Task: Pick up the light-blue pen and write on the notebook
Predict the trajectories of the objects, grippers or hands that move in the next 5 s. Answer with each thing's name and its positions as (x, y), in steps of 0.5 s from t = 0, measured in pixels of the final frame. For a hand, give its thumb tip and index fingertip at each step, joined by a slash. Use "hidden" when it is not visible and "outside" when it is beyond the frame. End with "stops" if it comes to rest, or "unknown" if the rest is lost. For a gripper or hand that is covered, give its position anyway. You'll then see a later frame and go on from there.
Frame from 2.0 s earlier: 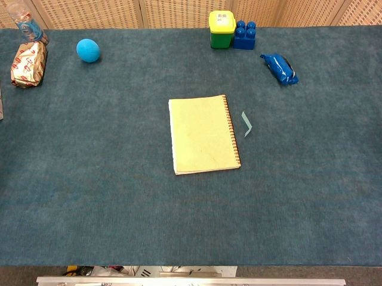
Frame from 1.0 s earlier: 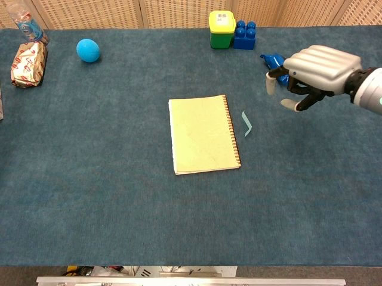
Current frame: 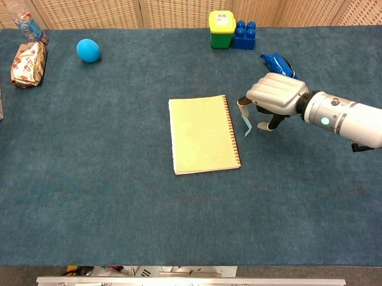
light-blue paper strip: (247, 124) (242, 123) (243, 123) (249, 124) (247, 125) (241, 117) (224, 112) (217, 111) hidden hidden hidden
right robot hand: (258, 125)/(246, 116) (251, 127)/(239, 119) (251, 125)/(242, 118) (254, 125)/(251, 121) (251, 124)/(247, 121) (247, 117)/(245, 114) (229, 111)/(226, 109) (221, 110)/(217, 108) (210, 114)/(207, 112) (207, 120)/(204, 118) (206, 122)/(202, 120)

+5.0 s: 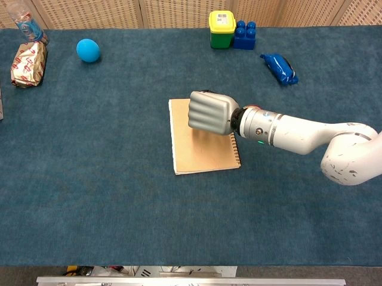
light-blue paper strip: hidden hidden hidden (201, 117) (202, 117) (204, 123) (202, 126) (203, 126) (204, 125) (199, 131) (199, 132)
right robot hand: (206, 122)/(202, 120) (205, 122)/(201, 120) (203, 121)/(197, 119) (202, 119)/(196, 118) (203, 119)/(198, 117) (205, 125)/(201, 124) (204, 128)/(200, 129) (204, 128)/(198, 128) (205, 126)/(199, 127) (201, 133)/(197, 135) (203, 132)/(198, 134)

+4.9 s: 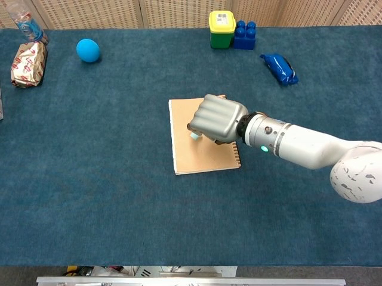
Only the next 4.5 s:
right robot hand: (203, 132)/(199, 134) (202, 132)/(197, 133) (199, 132)/(195, 133) (197, 133)/(192, 135) (197, 134)/(192, 137) (198, 135)/(193, 138) (200, 132)/(196, 133) (198, 130)/(193, 132) (197, 134)/(192, 136) (196, 133)/(190, 134)

